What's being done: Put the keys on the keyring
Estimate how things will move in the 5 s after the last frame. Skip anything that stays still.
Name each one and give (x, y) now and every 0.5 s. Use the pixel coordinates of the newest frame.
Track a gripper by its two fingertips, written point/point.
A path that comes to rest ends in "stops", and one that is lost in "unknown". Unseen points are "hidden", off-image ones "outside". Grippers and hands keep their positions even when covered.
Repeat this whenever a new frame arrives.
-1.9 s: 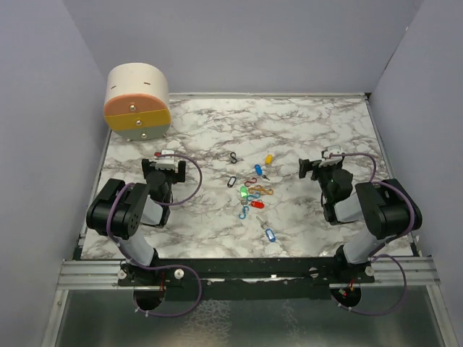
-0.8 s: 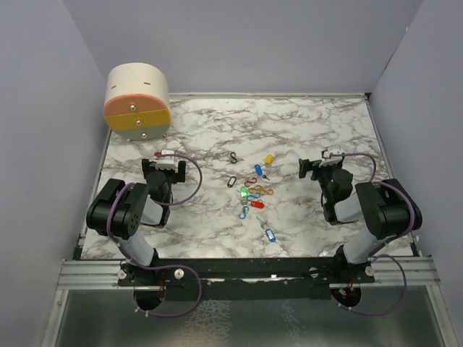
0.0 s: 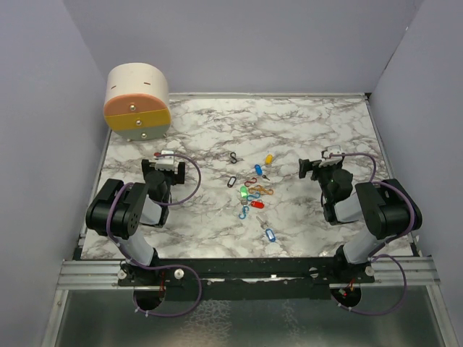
robot's left gripper: (154, 162)/(178, 164) (154, 163)/(178, 164) (154, 163)/(178, 164) (155, 163)/(179, 164) (157, 161)/(181, 164) (158, 162)/(182, 165) (157, 160)/(181, 163) (152, 150)/(177, 151) (158, 150)/(181, 143) (192, 147)/(210, 146) (196, 150)/(214, 150)
robot's right gripper: (300, 158)/(324, 154) (300, 158)/(324, 154) (300, 158)/(324, 154) (300, 158)/(324, 154) (300, 158)/(324, 154) (300, 158)/(324, 154) (300, 159)/(324, 154) (306, 147)/(331, 144) (303, 136)/(327, 135) (286, 151)/(304, 149) (287, 153)/(304, 150)

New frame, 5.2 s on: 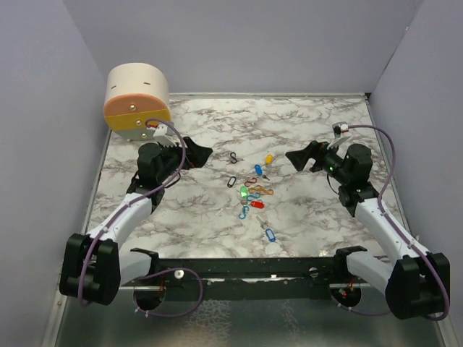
robot's left gripper: (193, 149)/(212, 149) (191, 146)/(209, 145) (195, 149)/(212, 147) (194, 147)/(210, 146) (194, 146)/(211, 146) (195, 146)/(211, 146) (195, 146)/(212, 147) (194, 151)/(215, 151) (198, 154)/(220, 154) (207, 154)/(229, 155) (206, 156)/(229, 158)
robot's right gripper: (287, 153)/(305, 150) (287, 155)/(304, 152) (280, 160)/(292, 158) (279, 158)/(289, 157) (280, 158)/(290, 156) (280, 159)/(291, 157) (282, 158)/(297, 156) (285, 158)/(302, 157) (287, 158)/(304, 157) (284, 161)/(301, 160) (270, 165)/(291, 162)

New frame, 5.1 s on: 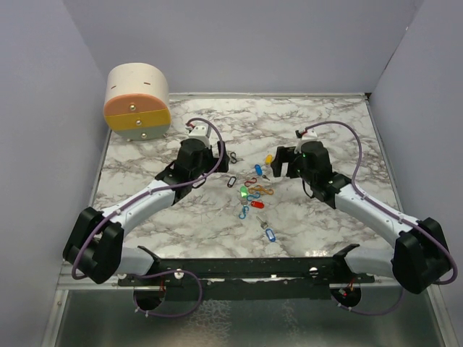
robot's left gripper: (204, 156)/(228, 157) (210, 152)/(233, 156) (211, 151)/(234, 155) (207, 152)/(231, 156) (214, 164)/(236, 168) (217, 164)/(239, 168) (218, 163)/(239, 168) (220, 163)/(239, 168) (222, 168)/(240, 172) (224, 164)/(241, 169) (227, 157)/(245, 160)
robot's right gripper: (272, 164)/(295, 161) (269, 166)/(292, 161) (263, 166)/(285, 159) (268, 164)/(291, 159) (267, 165)/(288, 161) stops

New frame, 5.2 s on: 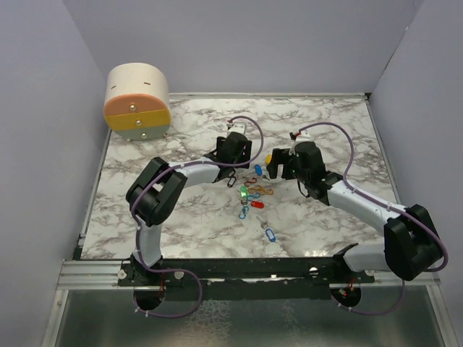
robot's left gripper: (228, 155)/(245, 158) (228, 158)/(242, 160) (229, 156)/(241, 157) (229, 155)/(237, 155) (229, 155)/(236, 155) (232, 155)/(233, 155) (229, 158)/(230, 158) (224, 159)/(225, 159) stops
robot's right gripper: (268, 167)/(289, 165) (268, 167)/(289, 164) (268, 167)/(289, 164) (268, 167)/(289, 164) (268, 166)/(289, 164) (268, 166)/(289, 164) (268, 169)/(288, 167) (265, 167)/(278, 166) (265, 166)/(270, 166) stops

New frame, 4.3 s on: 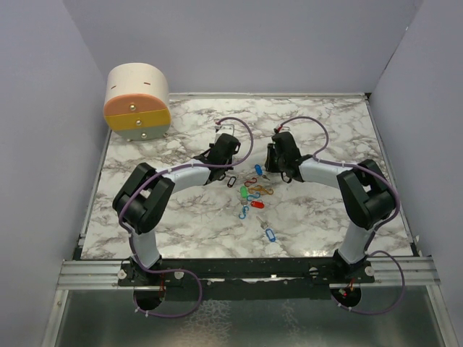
black S-shaped keyring clip: hidden hidden hidden hidden hidden (245, 163) (252, 164) (255, 164) hidden hidden (253, 163)
key with yellow tag: hidden (263, 163) (265, 163) (271, 164) (264, 167) (258, 170) (257, 171) (258, 170) (258, 169) (257, 168) (255, 166)
robot's left gripper: (224, 160)/(224, 160) (224, 161)/(224, 161) (224, 162)/(224, 162) (231, 159)/(231, 159) (239, 161)/(239, 161) (245, 163)/(245, 163) (252, 163)/(252, 163) (254, 164)/(254, 164) (254, 168)/(255, 168) (252, 165)/(253, 165) (251, 162)/(251, 162)
robot's right gripper: (266, 165)/(271, 165) (268, 165)/(272, 165) (269, 163)/(270, 163) (272, 159)/(273, 159) (266, 163)/(266, 162) (259, 166)/(260, 165) (258, 169)/(258, 169) (257, 169)/(258, 168) (259, 164)/(260, 163) stops

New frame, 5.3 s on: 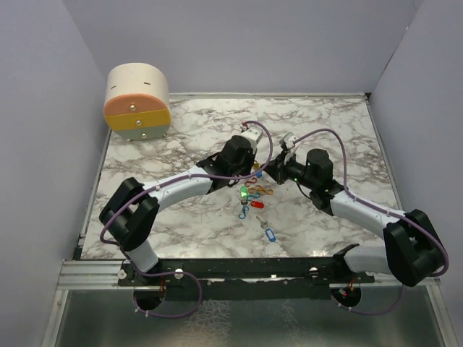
robot's left gripper: (251, 162)/(251, 162) (252, 164)/(252, 164) (251, 162)/(252, 162) (238, 160)/(239, 160) (233, 160)/(234, 160) (233, 160)/(233, 160) (233, 160)/(234, 160) (233, 160)/(233, 160) (237, 162)/(237, 162) (249, 164)/(249, 164) (255, 165)/(256, 165)

